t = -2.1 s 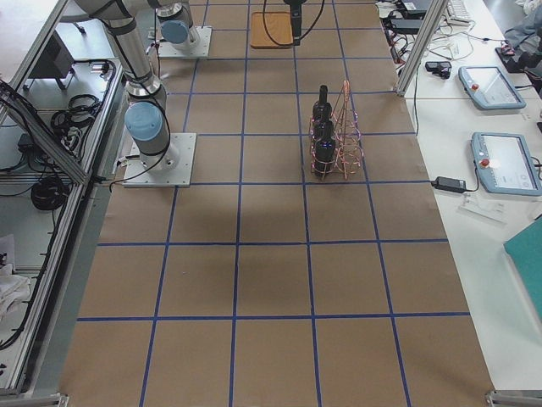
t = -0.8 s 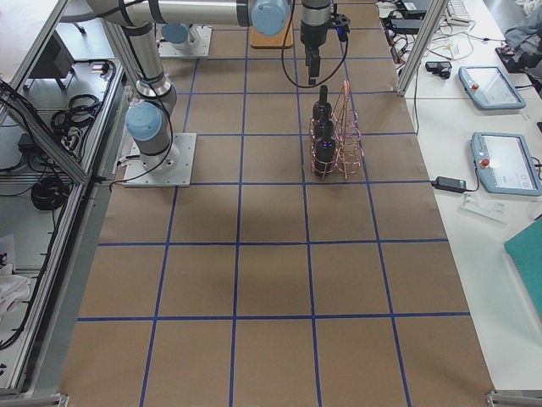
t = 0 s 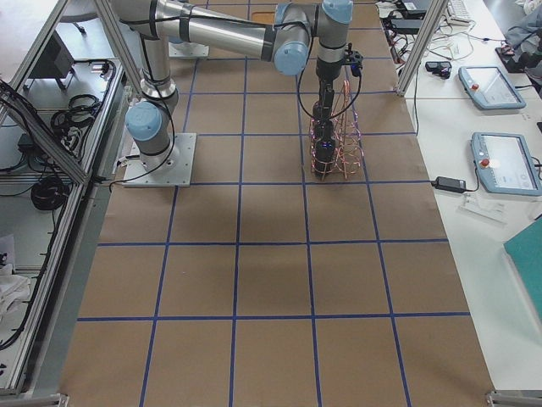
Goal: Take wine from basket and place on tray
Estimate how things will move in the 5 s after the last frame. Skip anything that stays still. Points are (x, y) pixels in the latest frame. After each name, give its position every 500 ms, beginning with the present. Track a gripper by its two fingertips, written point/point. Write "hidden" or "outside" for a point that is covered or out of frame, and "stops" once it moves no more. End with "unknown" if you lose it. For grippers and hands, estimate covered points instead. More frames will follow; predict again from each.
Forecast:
dark wine bottle: (324, 132) (324, 132) (320, 127) (309, 109) (298, 92) (291, 75) (283, 59) (280, 45) (278, 44) stops
robot's right gripper: (322, 97)/(325, 113) (324, 105)/(325, 120) (325, 110)/(326, 116) (325, 80)/(326, 86) (299, 67)/(299, 73) (281, 55)/(279, 60) (284, 38)/(281, 42) (280, 27)/(276, 31) (276, 25)/(272, 29) (279, 22)/(271, 29) (290, 15)/(280, 28)

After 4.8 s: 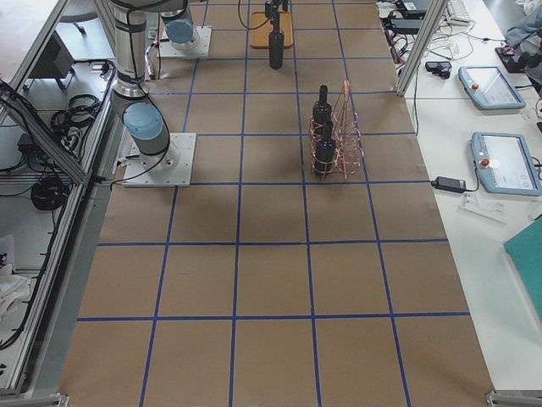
dark wine bottle: (276, 42) (276, 42) (276, 42) (276, 42) (276, 42) (276, 42) (276, 40) (280, 29) (284, 19) (280, 12) (276, 6)
robot's left gripper: outside outside outside (279, 4)/(275, 16) (281, 14)/(277, 25) (280, 21)/(276, 29) (279, 23)/(277, 28) (282, 20)/(280, 24) outside/(287, 3) outside outside
robot's right gripper: (285, 17)/(274, 28) (292, 18)/(284, 32) (288, 34)/(286, 49) (280, 46)/(279, 60) (287, 41)/(288, 56) (289, 39)/(289, 54) (287, 37)/(287, 53) stops

